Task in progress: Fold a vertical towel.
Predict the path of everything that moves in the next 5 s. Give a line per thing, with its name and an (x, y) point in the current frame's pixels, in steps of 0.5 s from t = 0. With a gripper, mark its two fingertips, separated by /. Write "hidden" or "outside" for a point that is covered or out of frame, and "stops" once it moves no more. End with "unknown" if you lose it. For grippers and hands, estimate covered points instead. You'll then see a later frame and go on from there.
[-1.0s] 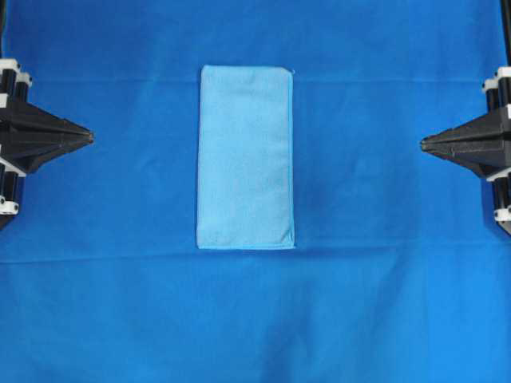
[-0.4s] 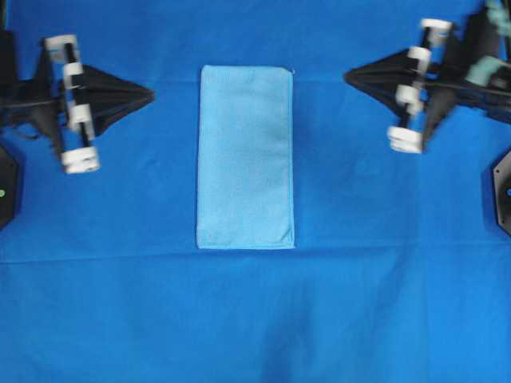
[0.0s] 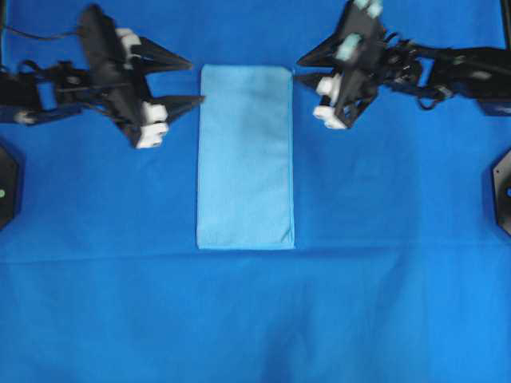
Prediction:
light blue towel: (245, 158) (245, 156) (247, 151) (246, 147) (246, 126) (248, 119) (247, 139) (246, 159) (246, 163) stops
robot's left gripper: (191, 62)/(205, 103) (202, 58)/(220, 92) (207, 70)/(212, 78) (210, 67)/(213, 73) (215, 43)/(219, 49) (212, 40)/(215, 47) (202, 112)/(204, 121) (209, 163)/(210, 170) (210, 161)/(210, 175) (204, 190)/(200, 223) (188, 207)/(180, 244)
robot's right gripper: (289, 87)/(302, 52) (276, 90)/(292, 54) (278, 80)/(285, 65) (280, 80)/(286, 67) (284, 54)/(291, 40) (285, 41)/(293, 26) (285, 111)/(289, 95) (289, 156)/(291, 139) (284, 169)/(287, 153) (284, 230)/(283, 188) (290, 244)/(287, 200)

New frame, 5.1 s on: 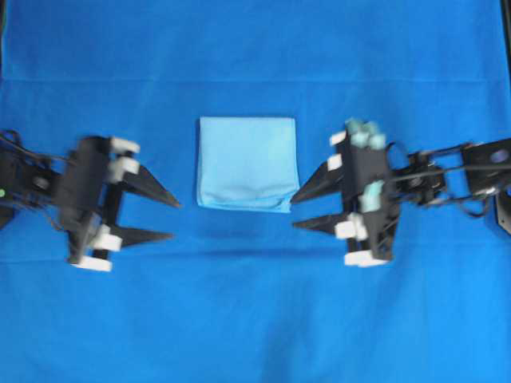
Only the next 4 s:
robot's left gripper: (181, 202)/(173, 241) (114, 164)/(103, 210) (43, 139)/(35, 183) (35, 137)/(28, 179) stops
robot's right gripper: (293, 241)/(290, 194) (359, 203)/(353, 147) (449, 181)/(444, 127) (446, 177)/(445, 131) stops

